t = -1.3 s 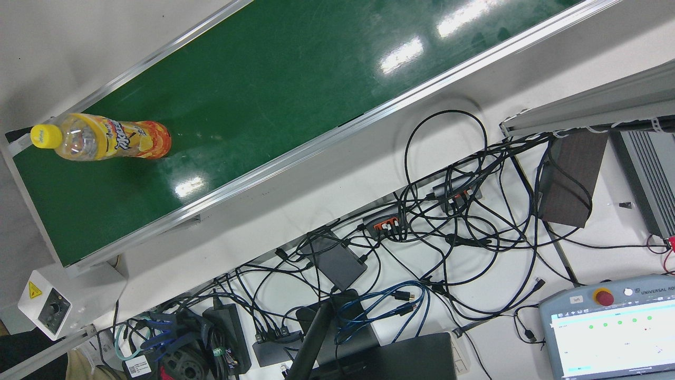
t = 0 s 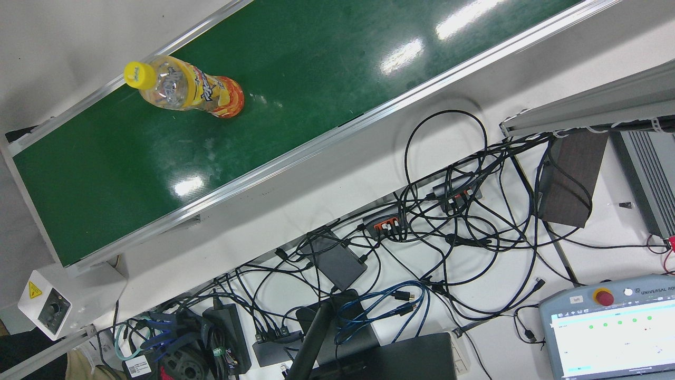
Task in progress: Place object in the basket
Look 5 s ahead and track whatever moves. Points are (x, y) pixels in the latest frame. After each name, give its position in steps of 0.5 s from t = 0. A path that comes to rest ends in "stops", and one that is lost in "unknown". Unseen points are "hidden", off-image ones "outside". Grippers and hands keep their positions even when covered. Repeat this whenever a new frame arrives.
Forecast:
iced tea bottle with yellow cap: (186, 88) (224, 65) (263, 42) (305, 19) (349, 10) (387, 1) hidden hidden hidden hidden hidden

